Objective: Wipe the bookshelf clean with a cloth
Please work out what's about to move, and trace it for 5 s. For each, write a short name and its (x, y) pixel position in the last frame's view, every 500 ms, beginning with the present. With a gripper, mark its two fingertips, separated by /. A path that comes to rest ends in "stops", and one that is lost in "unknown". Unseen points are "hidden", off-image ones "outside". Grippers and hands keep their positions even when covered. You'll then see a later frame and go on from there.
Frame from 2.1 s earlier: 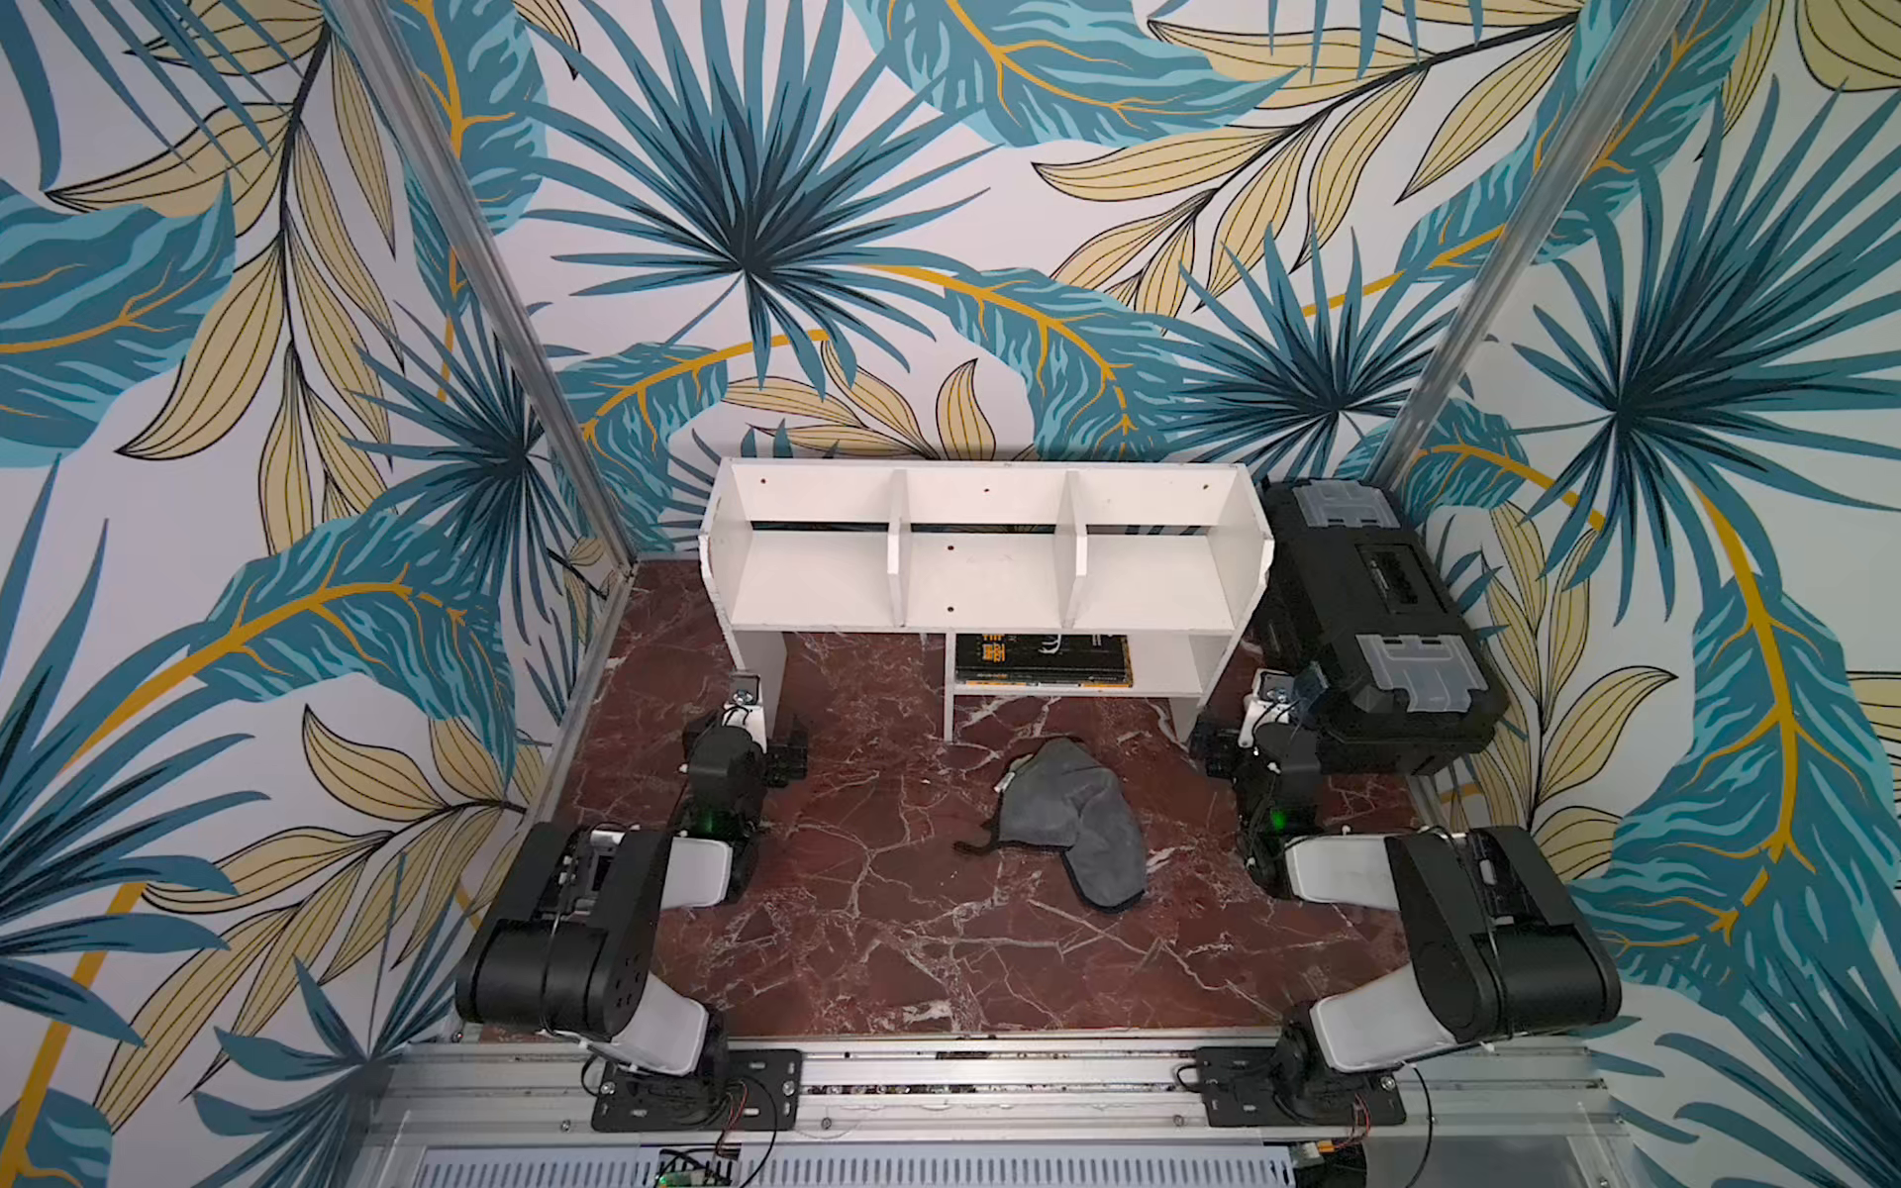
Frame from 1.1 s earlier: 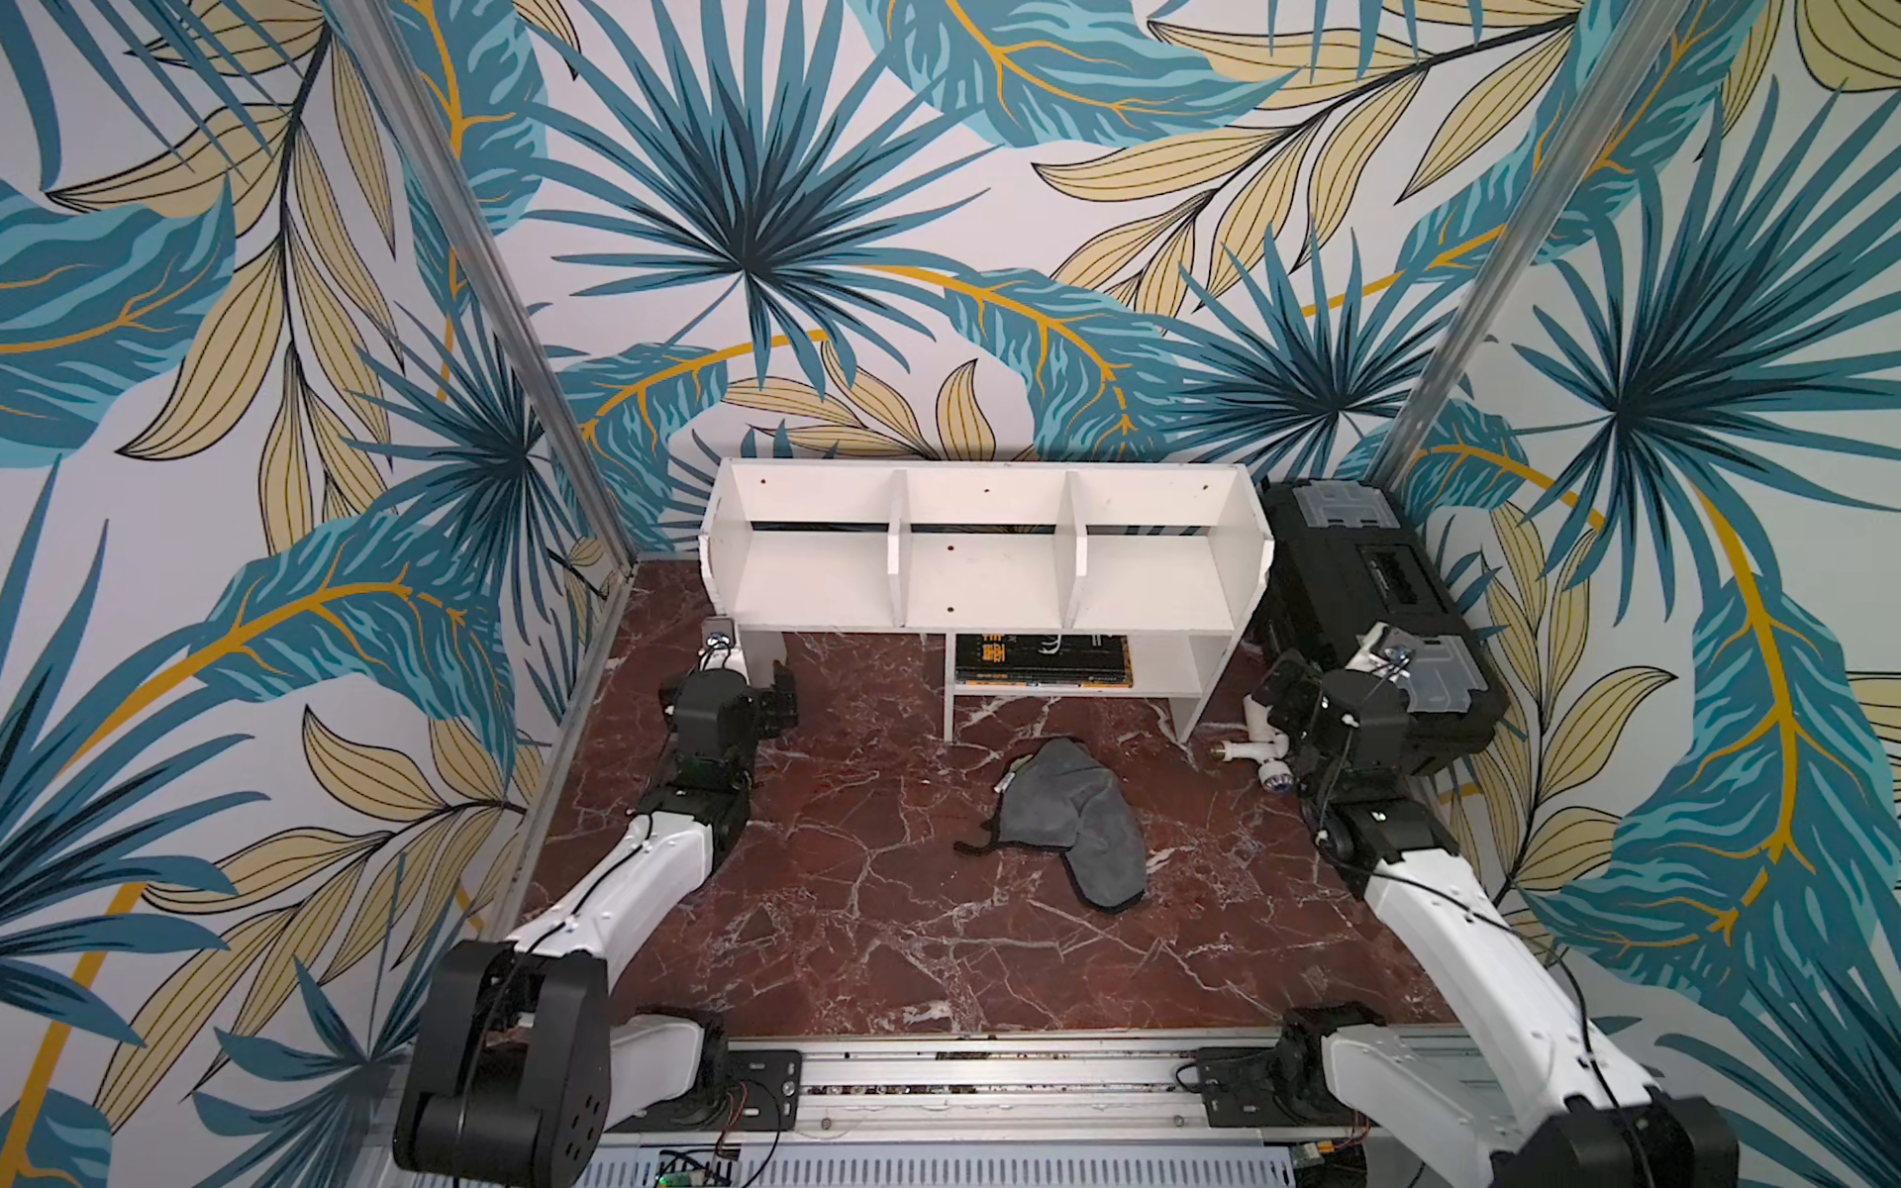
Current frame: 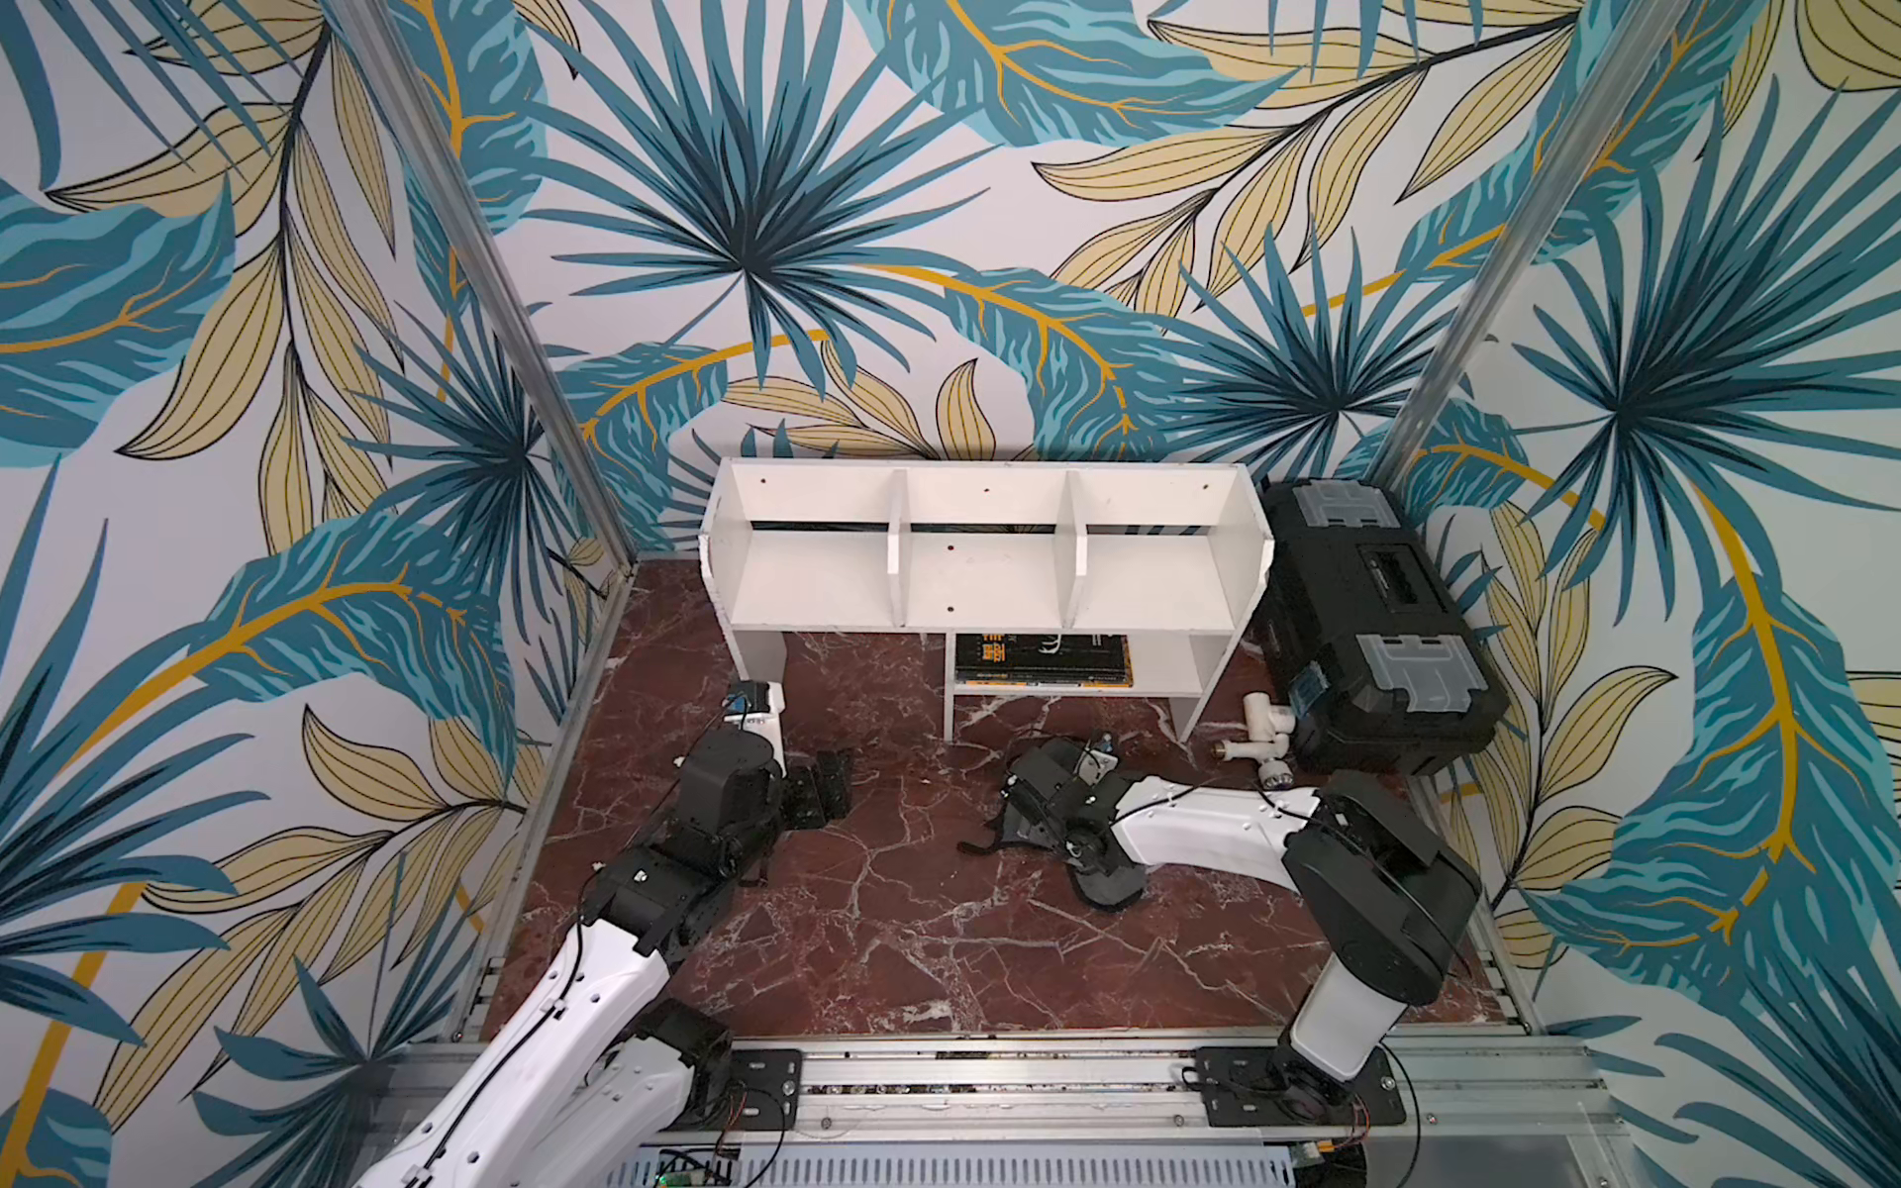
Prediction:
grey cloth: (1072, 820) (1058, 793) (971, 751) (974, 751) (999, 733) (1092, 731) (1051, 731) (1050, 715) (1053, 688) (974, 695) (949, 729)
left gripper: (843, 754)/(850, 793) (811, 676)/(823, 714) (725, 532)/(755, 526) (710, 517)/(743, 511) (707, 538)/(734, 532) stops
right gripper: (1007, 811)/(1031, 772) (1020, 782)/(1032, 767) (965, 766)/(974, 754) (974, 769)/(983, 757) (989, 743)/(999, 732) (1080, 738)/(1091, 726) (1042, 740)/(1054, 728) (1041, 724)/(1053, 713) (1044, 699)/(1056, 687) (965, 705)/(977, 693) (939, 738)/(950, 726)

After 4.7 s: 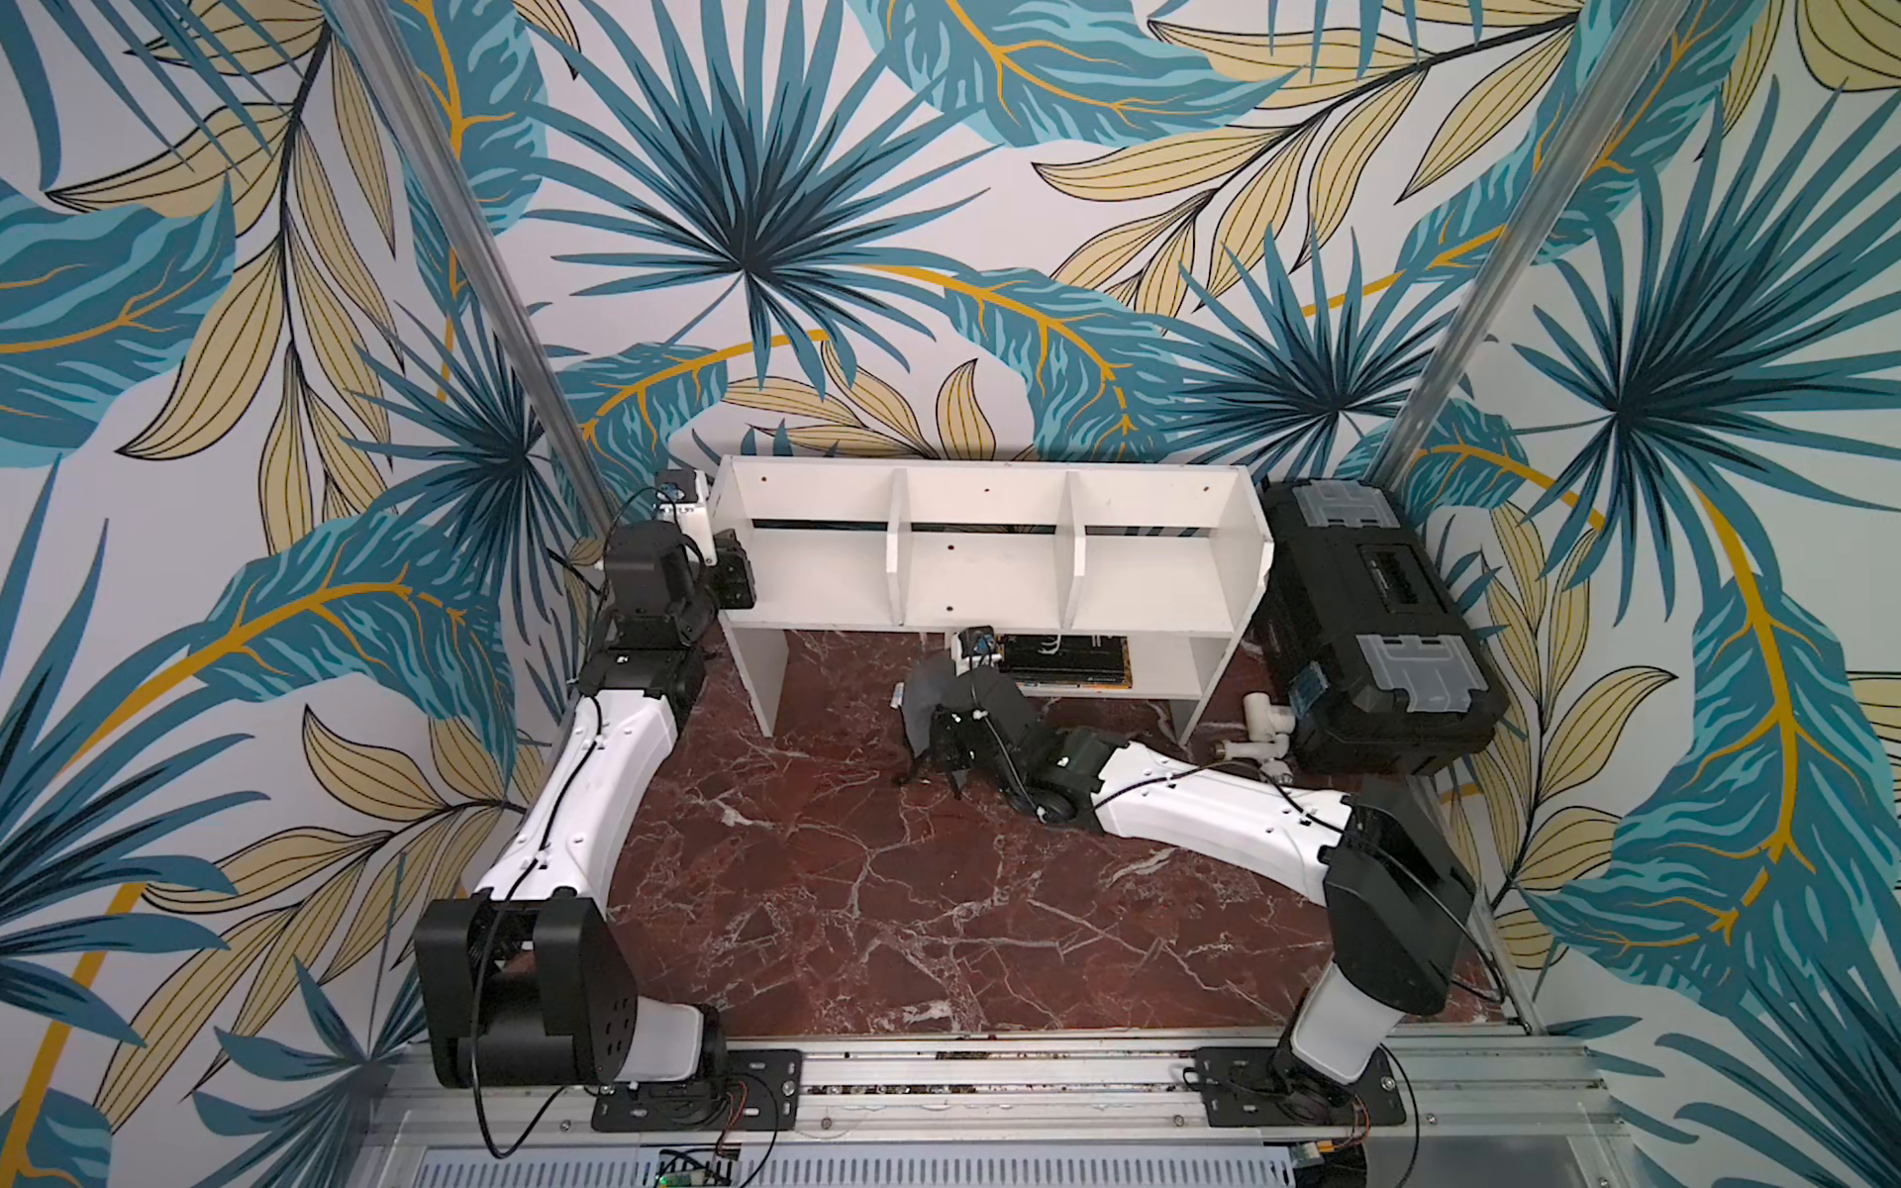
grey cloth: (942, 719) (954, 737) (1176, 728) (1058, 734) (954, 692) (943, 695) (933, 698) (973, 693) (1129, 686) (1189, 730) (1093, 734)
right gripper: (930, 728)/(942, 716) (945, 745)/(956, 734) (1161, 740)/(1173, 728) (1043, 737)/(1054, 725) (942, 698)/(954, 686) (931, 701)/(943, 689) (921, 704)/(933, 692) (959, 701)/(971, 689) (1118, 690)/(1130, 678) (1177, 730)/(1189, 718) (1084, 739)/(1095, 727)

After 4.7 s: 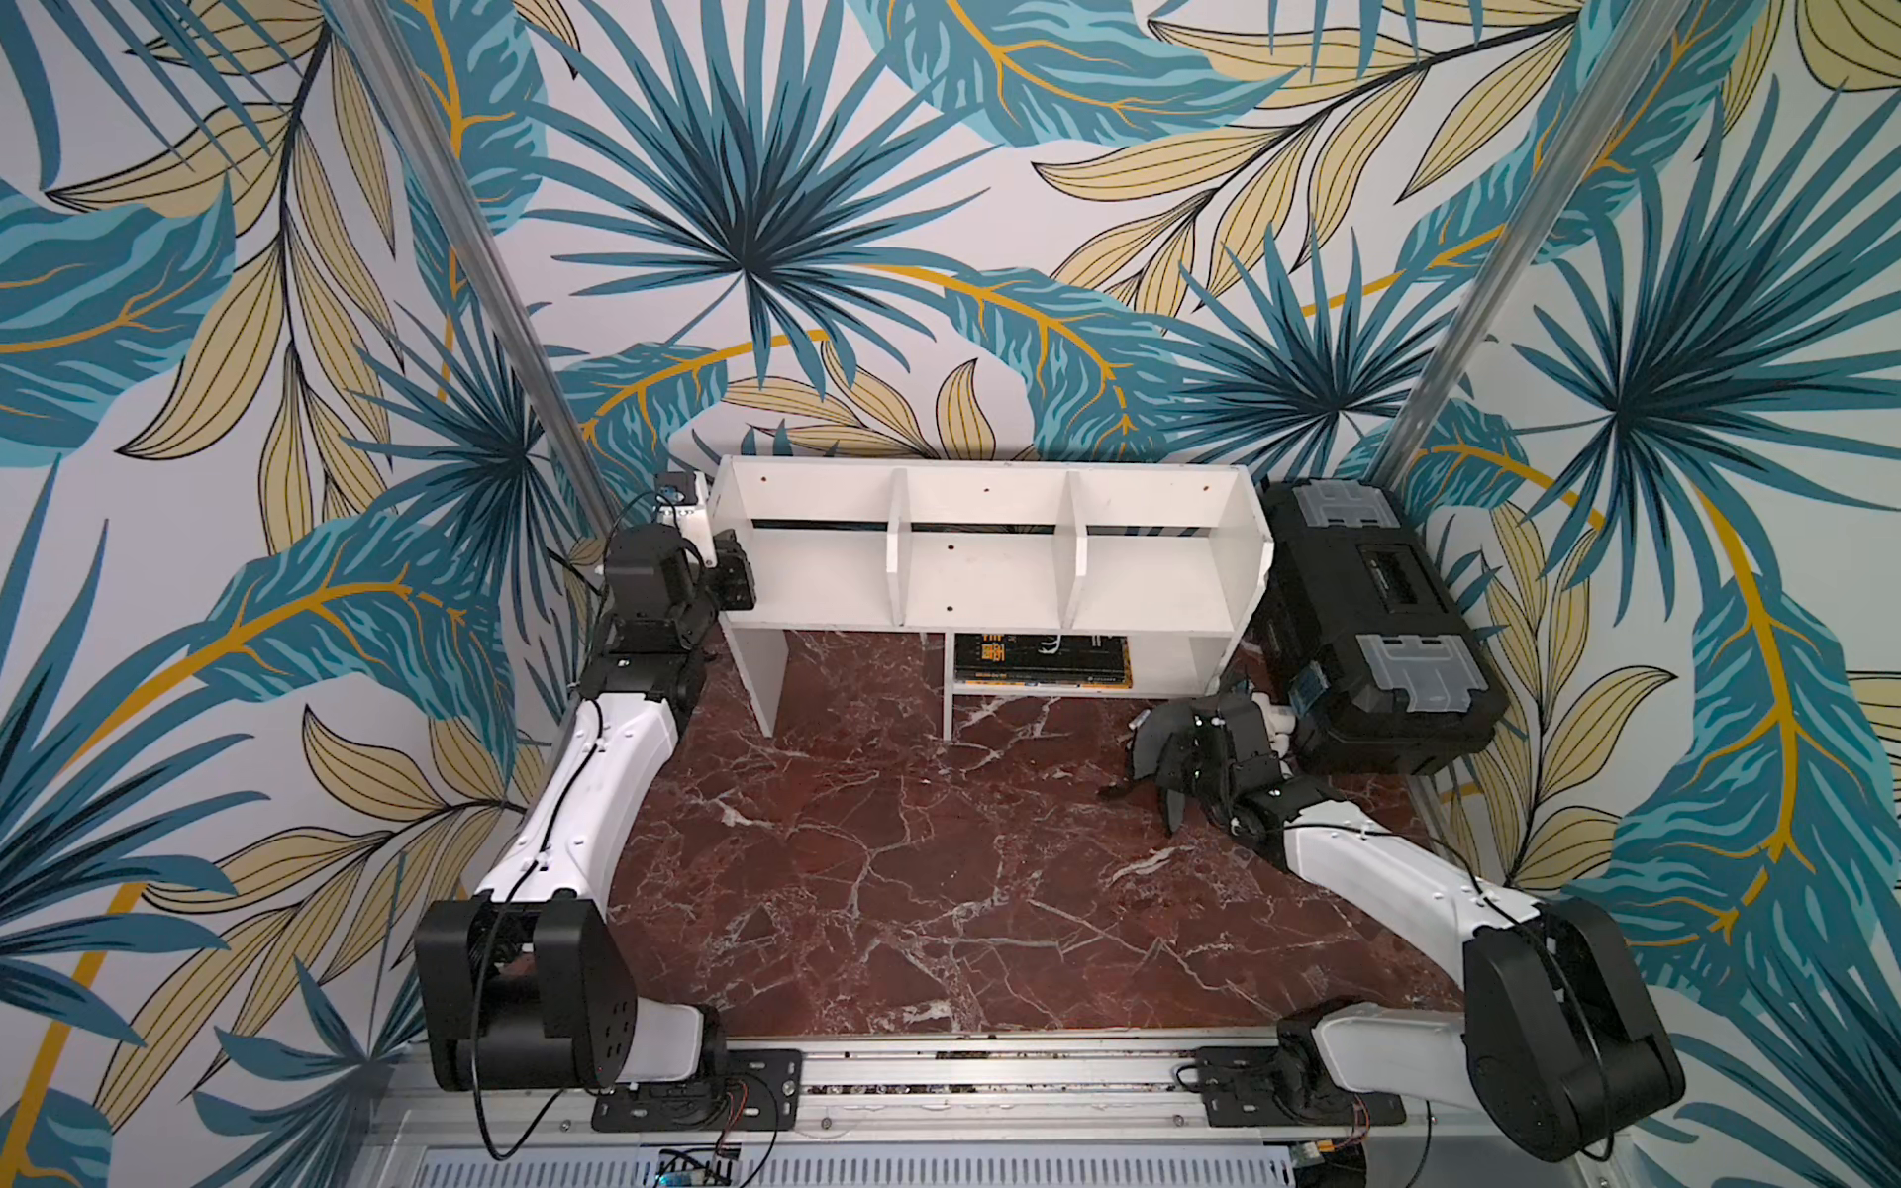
grey cloth: (1173, 751) (1040, 723) (906, 694) (792, 682) (760, 716) (748, 697) (763, 757) (801, 677) (930, 722) (971, 742) (1179, 600)
right gripper: (1161, 751)/(1173, 740) (1032, 730)/(1043, 718) (903, 709)/(912, 697) (790, 700)/(799, 688) (752, 726)/(761, 715) (745, 712)/(754, 701) (758, 763)/(767, 751) (803, 697)/(812, 686) (927, 740)/(936, 728) (968, 760)/(977, 748) (1167, 618)/(1179, 606)

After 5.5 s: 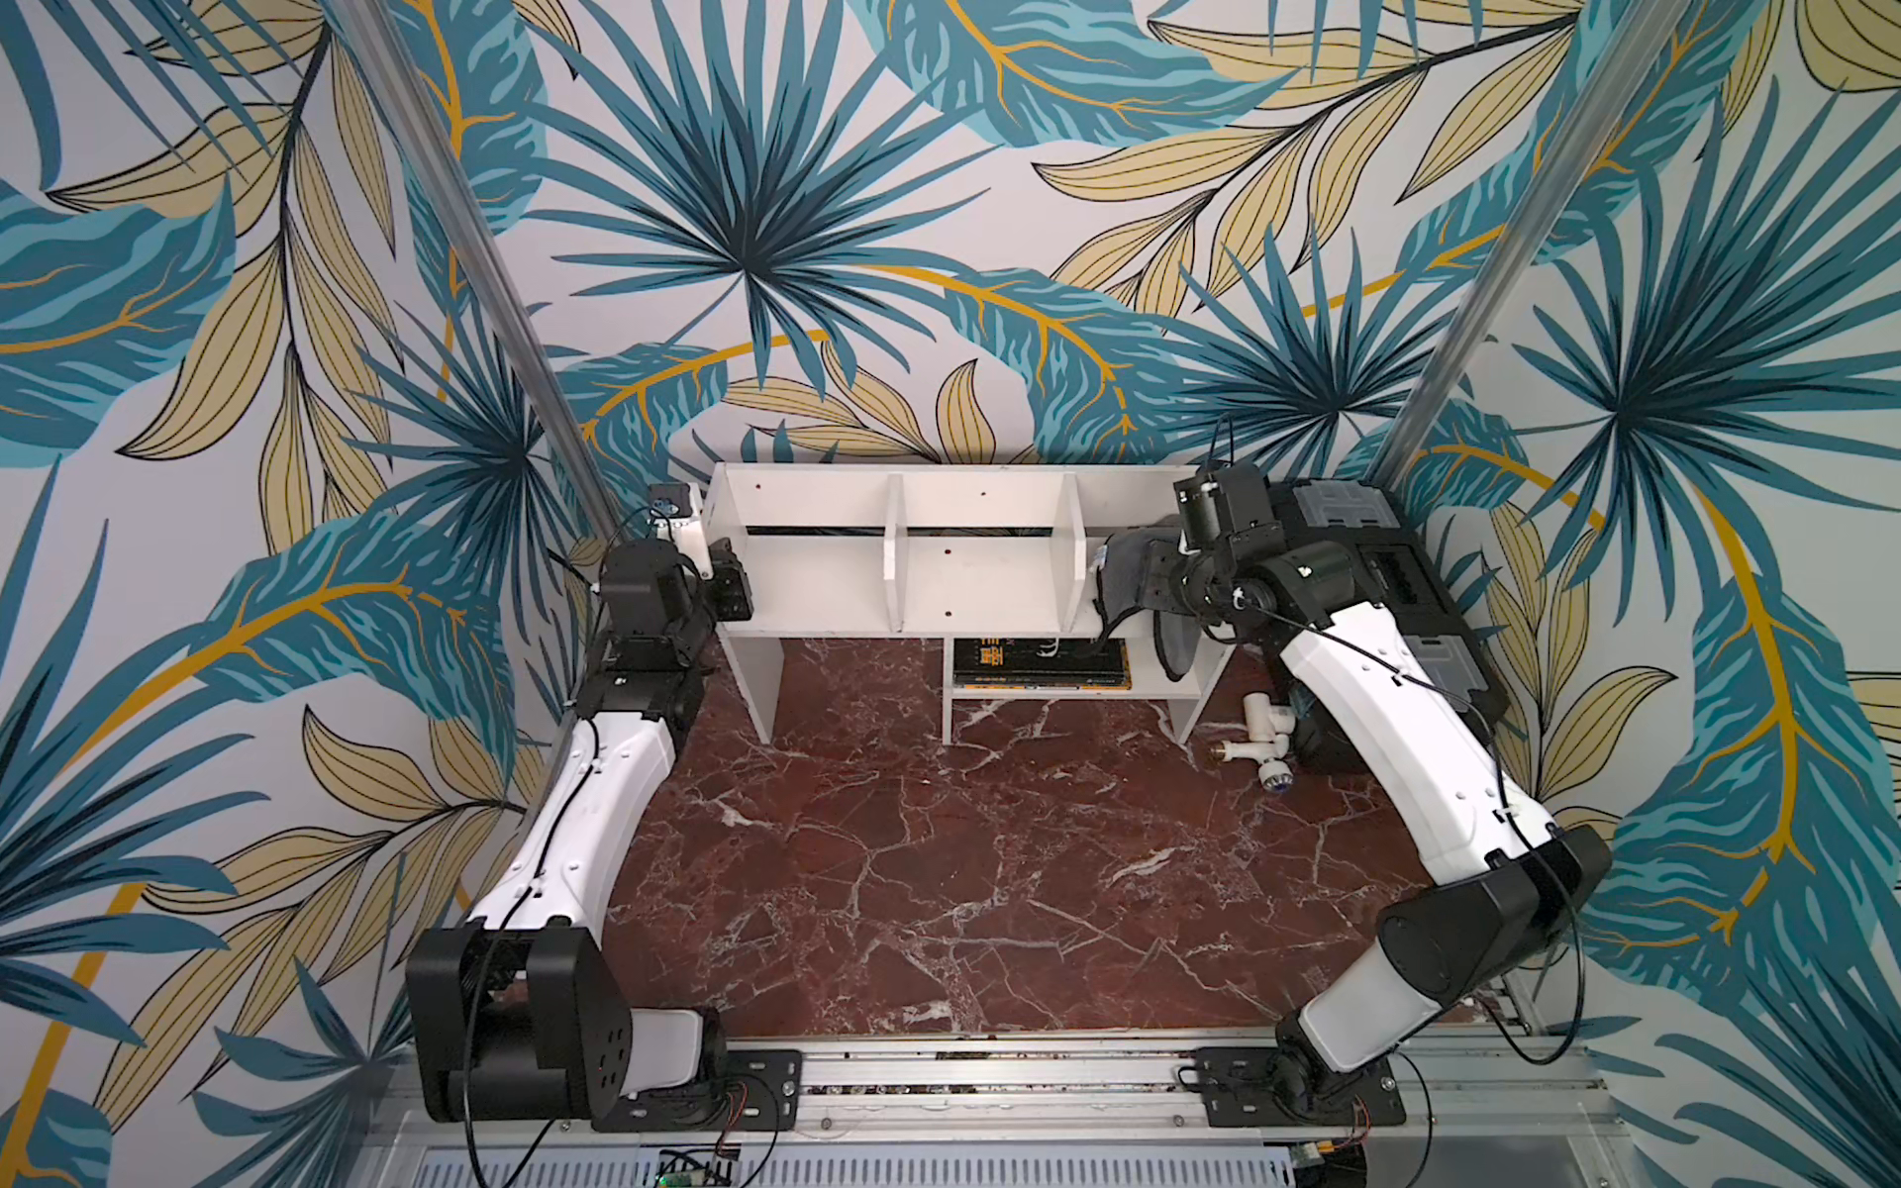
grey cloth: (1152, 585) (1152, 594) (1170, 612) (1157, 580) (1132, 493) (1203, 567) (1194, 612) (1156, 534) (1138, 567) (1185, 576) (1123, 567)
right gripper: (1144, 579)/(1150, 564) (1152, 585)/(1158, 570) (1157, 603)/(1165, 588) (1146, 574)/(1155, 559) (1132, 493)/(1141, 478) (1188, 567)/(1197, 552) (1179, 600)/(1188, 585) (1144, 531)/(1153, 516) (1124, 565)/(1133, 550) (1164, 564)/(1173, 549) (1105, 552)/(1114, 538)

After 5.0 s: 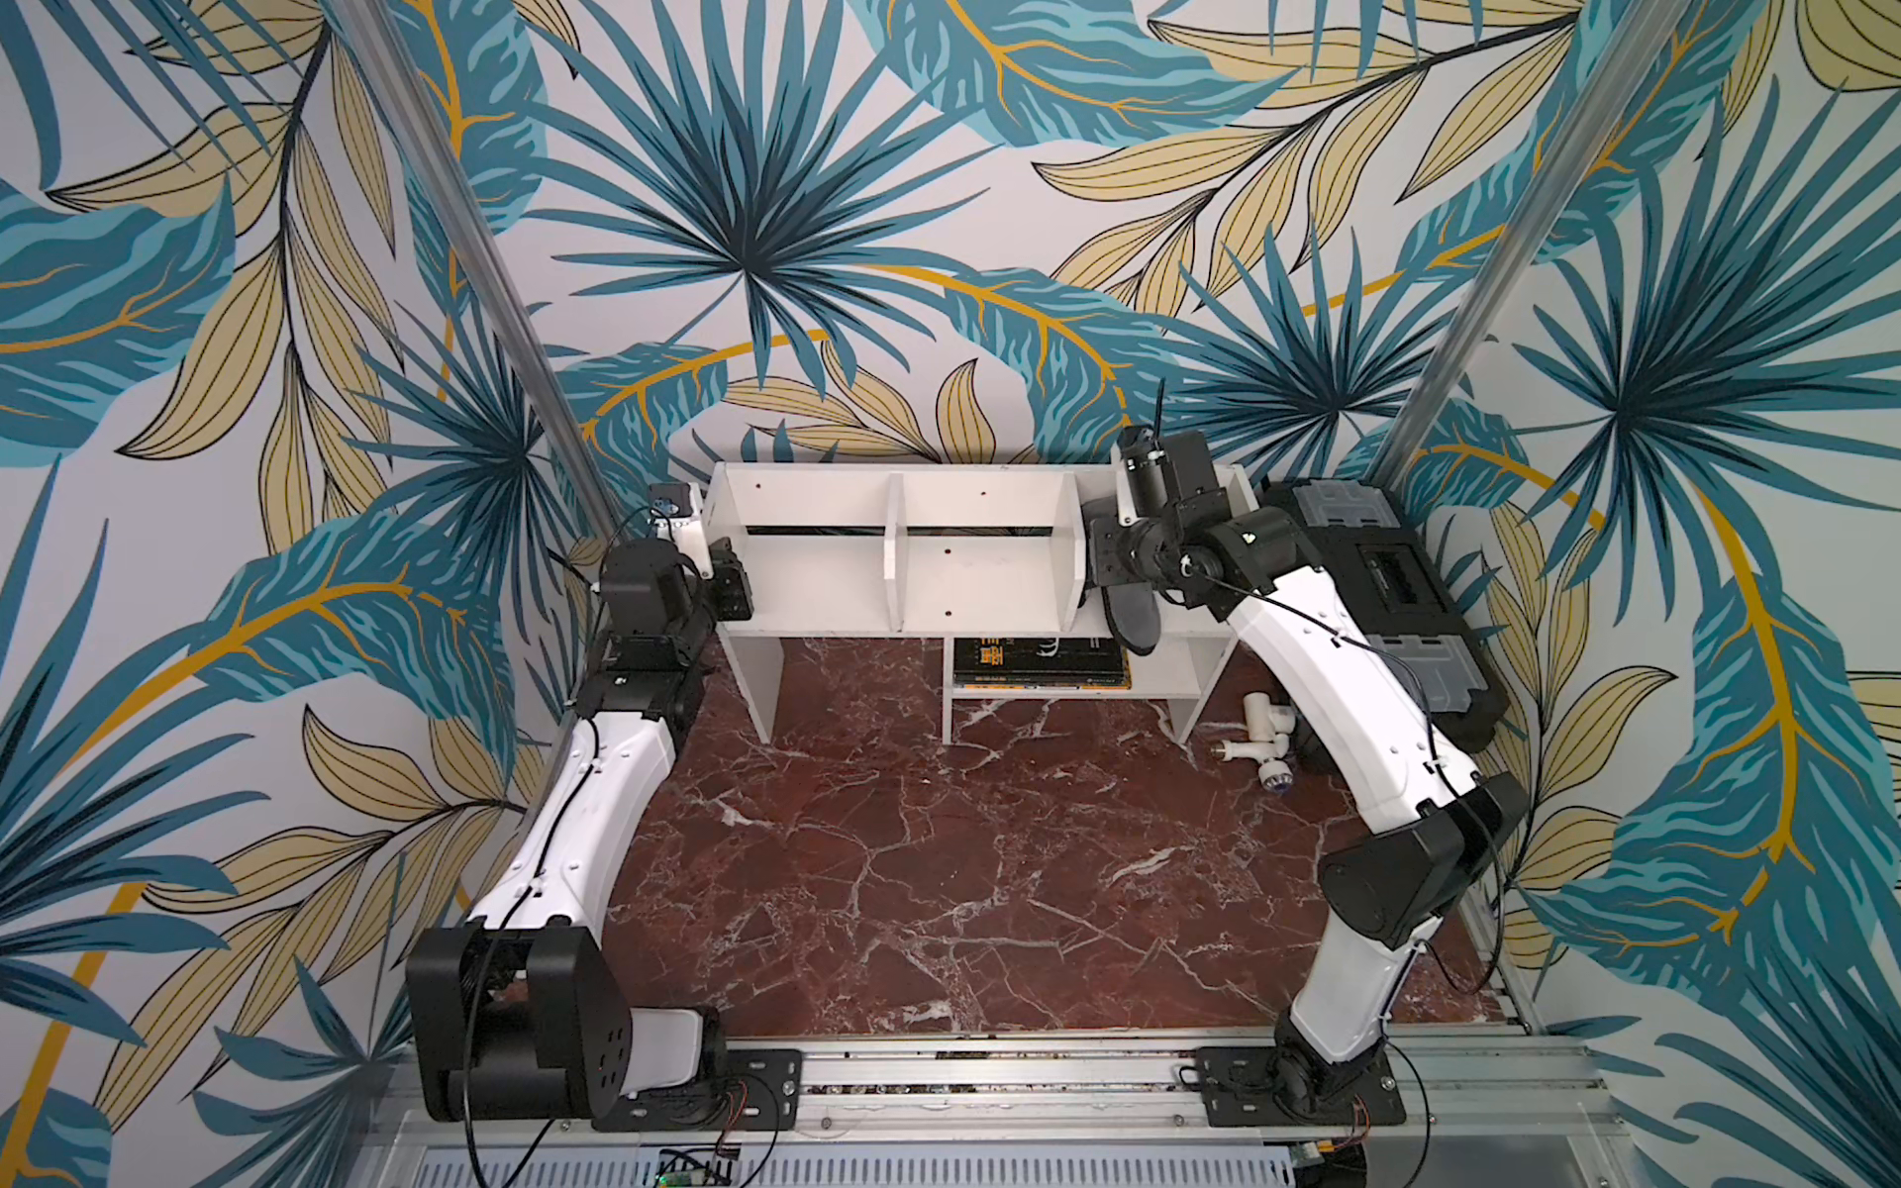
grey cloth: (1123, 567) (1194, 591) (1140, 594) (1193, 526) (1099, 517) (1041, 576) (982, 608) (965, 594) (969, 581) (978, 543) (956, 500)
right gripper: (1105, 552)/(1114, 538) (1167, 579)/(1176, 564) (1124, 591)/(1133, 576) (1173, 523)/(1182, 508) (1080, 523)/(1089, 509) (1024, 582)/(1033, 567) (970, 607)/(978, 593) (957, 587)/(964, 572) (953, 581)/(962, 566) (963, 546)/(972, 531) (954, 515)/(963, 500)

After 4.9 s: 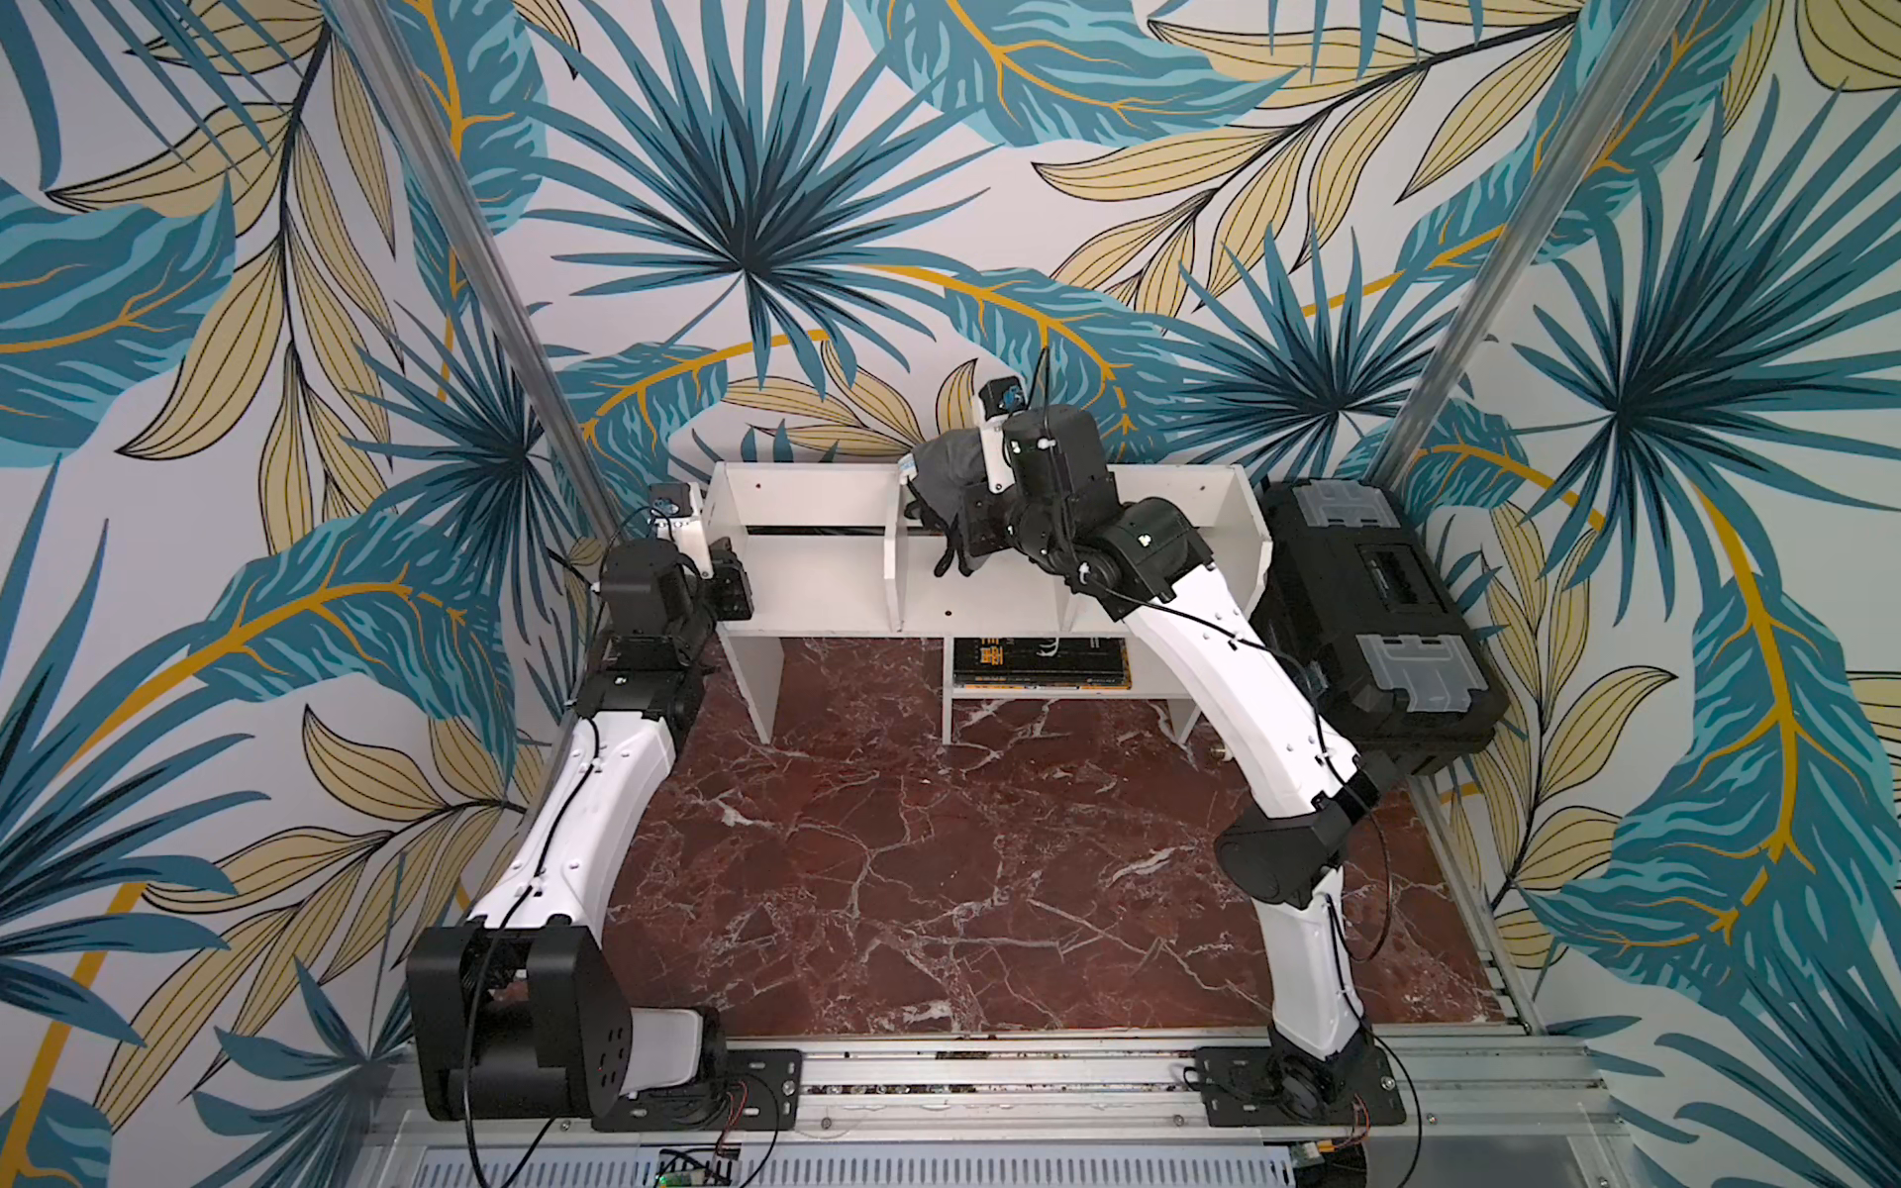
grey cloth: (956, 493) (956, 529) (949, 568) (956, 584) (970, 586) (976, 574) (953, 503) (970, 483) (948, 555) (975, 599) (980, 611)
right gripper: (954, 508)/(962, 493) (956, 541)/(965, 526) (945, 574)/(953, 559) (935, 581)/(944, 566) (941, 576)/(950, 562) (949, 562)/(958, 548) (940, 506)/(951, 494) (960, 489)/(972, 477) (930, 549)/(942, 537) (940, 588)/(949, 574) (946, 599)/(955, 584)

